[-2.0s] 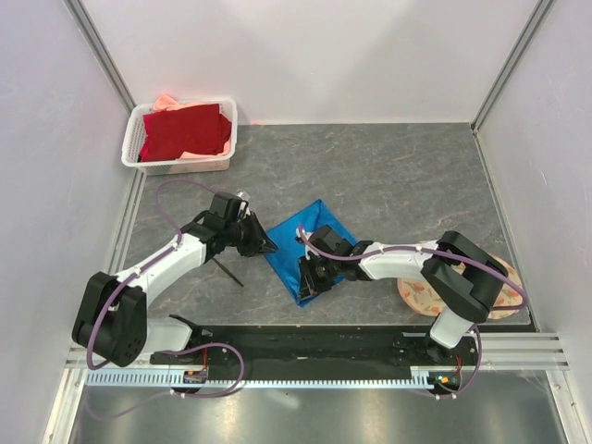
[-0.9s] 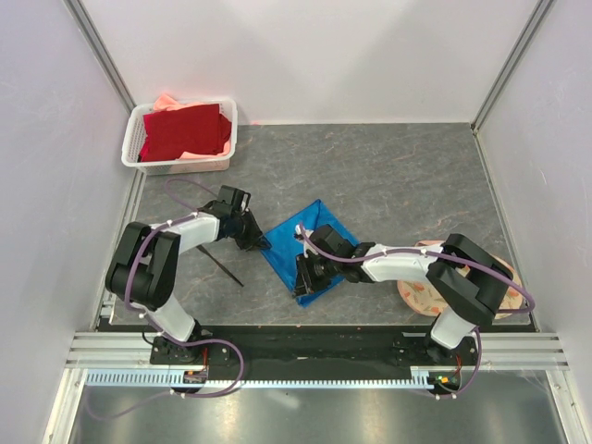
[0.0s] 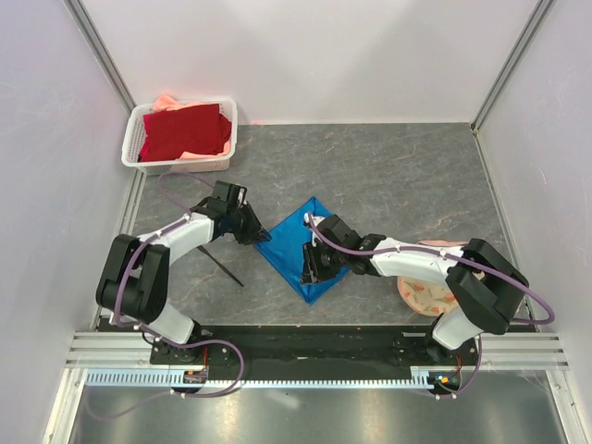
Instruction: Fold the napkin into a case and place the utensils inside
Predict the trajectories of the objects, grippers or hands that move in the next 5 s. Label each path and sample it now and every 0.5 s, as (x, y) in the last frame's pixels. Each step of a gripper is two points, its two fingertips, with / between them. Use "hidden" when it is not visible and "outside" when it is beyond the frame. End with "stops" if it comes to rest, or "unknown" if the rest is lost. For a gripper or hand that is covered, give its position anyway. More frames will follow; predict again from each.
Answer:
robot's left gripper: (269, 238)/(270, 238) (269, 247)/(269, 247) (267, 249)/(268, 248) (271, 237)/(273, 236) (259, 249)/(266, 245) (259, 248)/(266, 244) (259, 247)/(265, 244) (255, 247)/(264, 241) (253, 252)/(264, 243) (251, 257)/(261, 247) (253, 257)/(262, 248)
robot's right gripper: (301, 281)/(307, 280) (298, 278)/(302, 276) (310, 273)/(315, 271) (306, 262)/(314, 259) (307, 275)/(317, 268) (315, 290)/(322, 283) (321, 291)/(325, 286) (323, 291)/(325, 288) (323, 290)/(323, 290) (319, 291)/(319, 291) (316, 292)/(316, 292)

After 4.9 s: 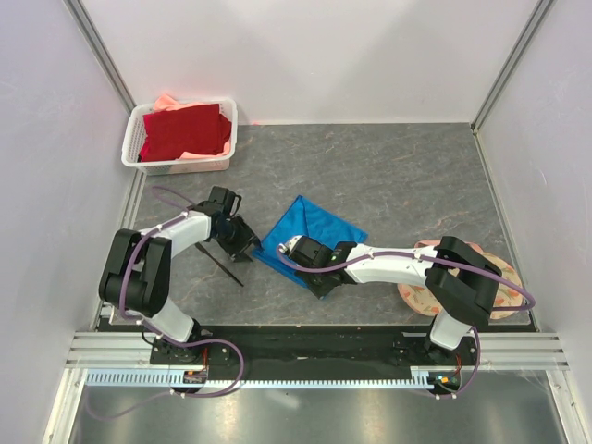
blue napkin: (311, 247) (311, 245) (295, 239) (208, 211) (238, 226) (272, 240) (282, 245) stops
robot's left gripper: (251, 259)/(262, 249) (256, 251)/(256, 251) (261, 216)/(261, 216) (197, 161)/(197, 161) (269, 172)/(269, 172) (320, 207)/(320, 207) (322, 190)/(340, 186) (302, 238)/(316, 238) (307, 274)/(315, 276) (311, 282)/(316, 283) (309, 282)/(316, 284)
robot's right gripper: (317, 291)/(317, 291) (312, 292)/(312, 292) (298, 282)/(298, 282) (209, 249)/(209, 249) (253, 251)/(253, 251) (301, 277)/(301, 277) (317, 275)/(333, 278) (337, 240)/(348, 244) (335, 232)/(339, 233) (333, 221)/(336, 222) (331, 224)/(334, 225)

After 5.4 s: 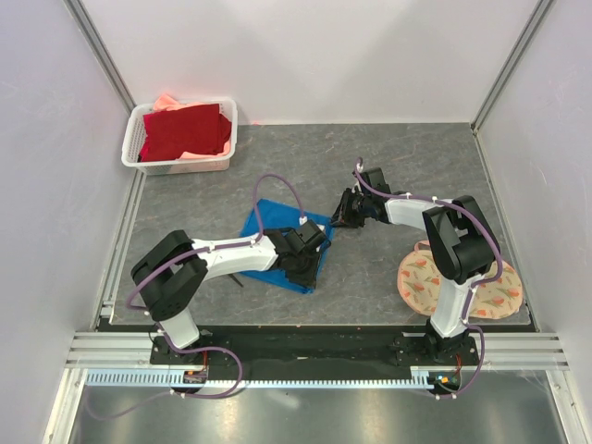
robot's left gripper: (308, 285)/(314, 287) (309, 285)/(314, 286) (311, 284)/(311, 284) (311, 283)/(311, 283) (311, 282)/(311, 282) (308, 284)/(308, 284) (317, 265)/(329, 268) (333, 226)/(342, 229) (335, 227)/(342, 230) (336, 227)/(336, 227) (337, 227)/(337, 227)
robot's right gripper: (330, 223)/(333, 225) (328, 223)/(332, 225) (325, 220)/(329, 221) (325, 220)/(325, 220) (324, 210)/(324, 210) (338, 222)/(338, 222) (343, 222)/(353, 225) (352, 231)/(356, 232) (347, 229)/(350, 230) (345, 228)/(347, 228) (344, 225)/(344, 225)

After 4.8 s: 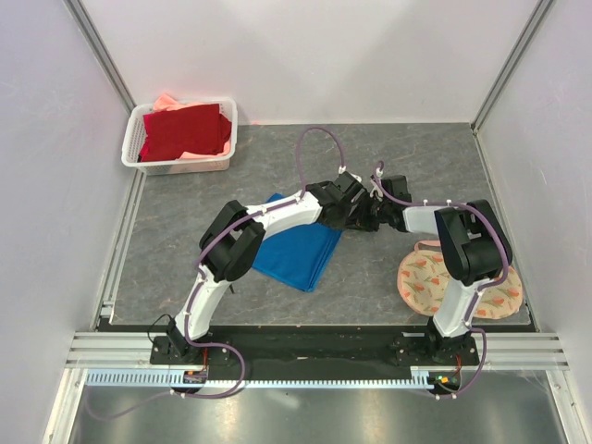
blue napkin: (290, 242) (291, 243) (291, 243) (290, 243) (289, 243) (292, 240) (303, 232) (307, 227) (308, 226) (314, 229) (323, 233)
robot's left gripper: (337, 227)/(337, 227) (338, 225)/(338, 225) (339, 227)/(339, 227) (332, 219)/(339, 220) (308, 242)/(312, 242) (291, 232)/(296, 232) (291, 240)/(295, 240) (288, 230)/(291, 229) (287, 233)/(289, 233) (280, 228)/(283, 227) (266, 216)/(270, 214)
robot's right gripper: (344, 225)/(344, 225) (344, 225)/(344, 225) (344, 224)/(344, 224) (343, 218)/(350, 221) (337, 222)/(351, 229) (334, 228)/(341, 231) (347, 200)/(349, 201) (338, 224)/(346, 223) (344, 248)/(345, 248) (354, 249)/(357, 249) (344, 247)/(352, 246)

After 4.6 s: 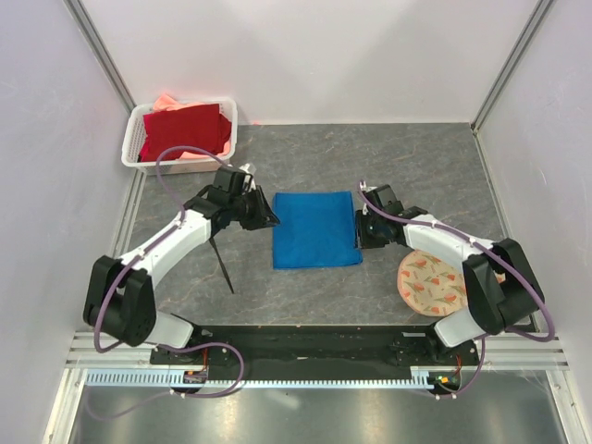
blue napkin: (315, 230) (325, 233) (334, 236) (333, 236) (331, 238) (329, 241) (327, 244) (325, 248) (324, 251) (323, 250) (315, 251)
robot's left gripper: (275, 223)/(278, 222) (264, 216)/(268, 215) (263, 219)/(266, 217) (259, 219)/(262, 217) (256, 222)/(259, 220) (254, 224)/(257, 222) (256, 235)/(266, 226) (268, 236)/(278, 228) (268, 231)/(279, 223) (276, 226)/(279, 224) (265, 230)/(265, 230)
robot's right gripper: (355, 246)/(360, 246) (350, 253)/(358, 252) (361, 241)/(375, 239) (301, 271)/(316, 261) (301, 279)/(312, 271) (307, 273)/(307, 273) (297, 274)/(297, 274) (303, 278)/(303, 278) (306, 271)/(306, 271) (307, 272)/(307, 272) (306, 285)/(306, 285)

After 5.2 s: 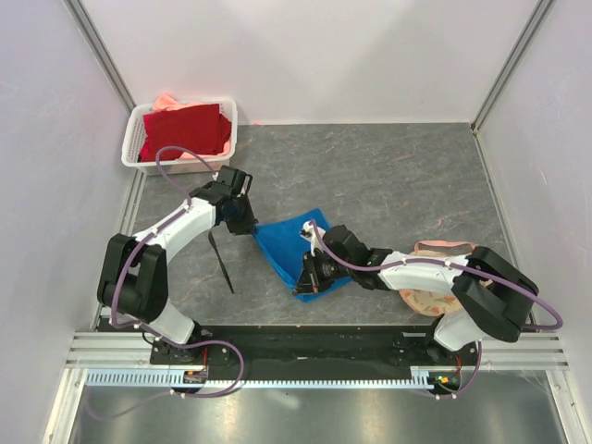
robot's left gripper: (255, 230)/(255, 230) (256, 227)/(256, 227) (269, 225)/(269, 225) (270, 227)/(270, 227) (275, 222)/(275, 222) (277, 222)/(277, 222) stops
robot's right gripper: (294, 293)/(294, 293) (292, 292)/(292, 292) (300, 292)/(300, 292) (292, 295)/(292, 295) (284, 291)/(297, 289) (291, 230)/(292, 230) (298, 229)/(298, 229) (295, 228)/(295, 228) (294, 228)/(294, 228) (301, 226)/(304, 225) (278, 283)/(293, 272)

